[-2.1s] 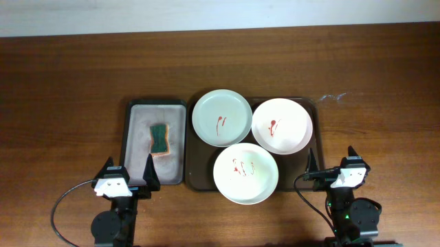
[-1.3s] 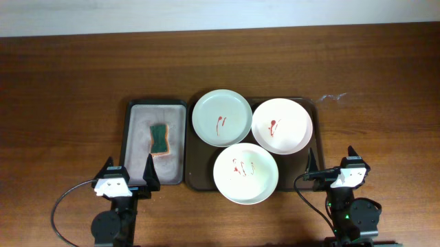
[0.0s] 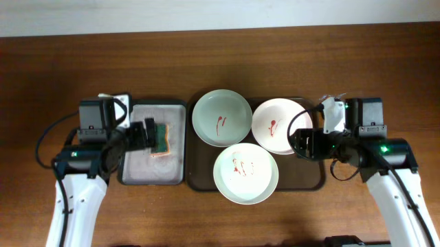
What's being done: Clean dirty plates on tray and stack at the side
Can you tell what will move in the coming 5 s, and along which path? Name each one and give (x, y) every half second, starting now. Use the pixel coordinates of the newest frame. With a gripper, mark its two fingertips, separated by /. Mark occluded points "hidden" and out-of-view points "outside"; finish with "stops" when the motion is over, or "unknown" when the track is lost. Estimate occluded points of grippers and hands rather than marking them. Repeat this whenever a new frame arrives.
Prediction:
green and orange sponge: (159, 139) (159, 139) (160, 143) (160, 147) (160, 150) (164, 144) (167, 137) (167, 136) (180, 138) (211, 148) (238, 164)
robot's left gripper: (121, 131)/(156, 127) (148, 141)/(164, 139) (158, 139)/(158, 139) (156, 133)/(156, 133) (159, 150)/(159, 150) (170, 150)/(170, 150) (164, 135)/(164, 135) (165, 135)/(165, 135) (149, 133)/(149, 133) (227, 148)/(227, 148) (250, 169)/(250, 169)
robot's right gripper: (290, 140)/(321, 138) (286, 141)/(316, 139) (289, 153)/(307, 154) (275, 169)/(279, 169) (273, 170)/(274, 170) stops

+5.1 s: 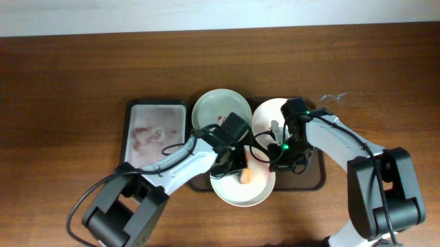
green and orange sponge: (243, 167) (196, 153) (158, 143) (159, 145) (159, 145) (159, 145) (159, 145) (159, 145) (159, 145) (183, 144) (211, 152)
cream white plate: (243, 176) (258, 157) (270, 136) (287, 115) (360, 123) (357, 132) stops
pale green plate: (221, 117) (221, 117) (221, 117) (221, 117) (221, 117) (221, 117) (221, 117) (220, 118) (220, 124) (221, 143) (223, 154)
robot's left gripper: (238, 169)/(238, 169) (190, 144)/(190, 144) (156, 142)/(156, 142) (158, 142)/(158, 142) (158, 142)/(158, 142) (158, 142)/(158, 142) (158, 142)/(158, 142) (158, 142)/(158, 142) (158, 142)/(158, 142) (169, 138)/(169, 138) (230, 152)/(230, 152)
robot's right gripper: (271, 170)/(271, 170) (278, 163)/(278, 163) (296, 128)/(296, 128) (307, 115)/(307, 115) (395, 141)/(395, 142) (306, 109)/(322, 114) (252, 93)/(270, 89) (246, 118)/(252, 117) (241, 110)/(248, 108) (250, 138)/(250, 138) (250, 147)/(251, 147)

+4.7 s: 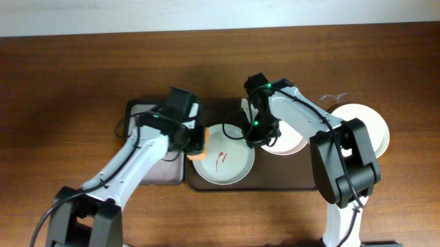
green and orange sponge: (198, 143) (219, 158) (188, 141) (166, 146) (162, 145) (162, 143) (163, 142) (162, 142) (161, 144) (161, 144) (163, 140)
pale green plate: (223, 154) (223, 155) (223, 153) (265, 114) (296, 92) (322, 100) (348, 124) (359, 134) stops
pale pink plate: (280, 127) (280, 127) (280, 127) (280, 127) (280, 127) (280, 127) (280, 127) (280, 127) (280, 127) (279, 127) (259, 136)
robot's left gripper: (199, 143)/(199, 143) (230, 159)/(230, 159) (189, 142)/(189, 142) (160, 140)/(160, 140) (159, 140)/(159, 140) (161, 146)/(161, 146) (161, 140)/(161, 140) (161, 149)/(161, 149) (157, 141)/(157, 141) stops
robot's right gripper: (251, 147)/(251, 147) (251, 147)/(251, 147) (250, 148)/(250, 148) (293, 104)/(293, 104) (308, 85)/(308, 85) (390, 110)/(390, 110) (385, 119)/(395, 127) (325, 127)/(339, 133) (300, 129)/(311, 132) (303, 125)/(314, 128) (291, 138)/(291, 138)

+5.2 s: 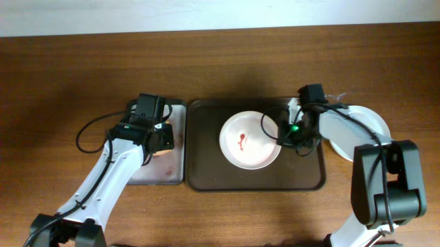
green and orange sponge: (164, 139) (153, 106) (158, 105) (161, 108) (179, 125) (231, 129) (238, 139) (209, 133) (176, 143) (167, 148) (167, 148)
pale pink plate: (250, 140) (246, 142) (246, 142) (246, 142) (246, 142) (246, 142) (247, 145) (247, 145) (256, 137) (263, 125) (267, 114)
robot's left gripper: (159, 138)/(159, 138) (148, 109)/(148, 109) (155, 108)/(155, 108) (156, 111)/(156, 111) (165, 131)/(165, 131) (236, 121)/(236, 121) (241, 144)/(241, 144) (218, 127)/(218, 127) (166, 139)/(166, 139) (154, 143)/(177, 144) (170, 141)/(174, 141)
robot's right gripper: (278, 143)/(278, 143) (274, 145)/(274, 145) (274, 145)/(274, 145) (274, 145)/(274, 145) (274, 145)/(274, 145) (274, 145)/(274, 145) (274, 146)/(275, 146) (274, 146)/(275, 146) (284, 139)/(284, 139) (292, 116)/(292, 116) (291, 101)/(292, 101)

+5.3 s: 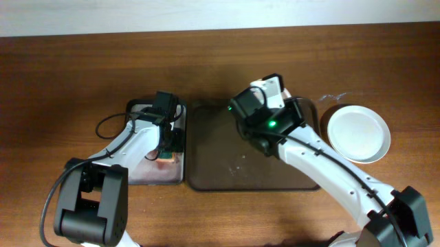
pale pink plate: (270, 106) (324, 105) (353, 121) (358, 132) stops
robot's left gripper: (157, 144)/(178, 145) (171, 155)/(171, 155) (151, 144)/(182, 143) (138, 137)/(170, 131) (131, 170)/(165, 162) (125, 169)/(161, 163) (123, 169)/(160, 163) (123, 169)/(160, 163) (124, 169)/(160, 163) (124, 169)/(160, 163) (116, 159)/(151, 152)
robot's right gripper: (296, 104)/(296, 104) (349, 106)/(349, 106) (395, 134)/(395, 134) (343, 117)/(359, 128) (299, 144)/(331, 148) (321, 151)/(360, 152) (322, 153)/(361, 153) (317, 150)/(356, 146) (304, 151)/(339, 147) stops

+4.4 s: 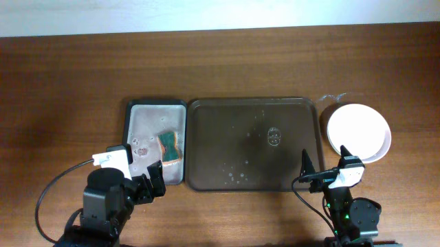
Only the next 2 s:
robot's left gripper: (124, 169)/(160, 163) (117, 164)/(153, 156) (111, 157)/(147, 154) (115, 158)/(151, 157) (115, 158)/(151, 157)

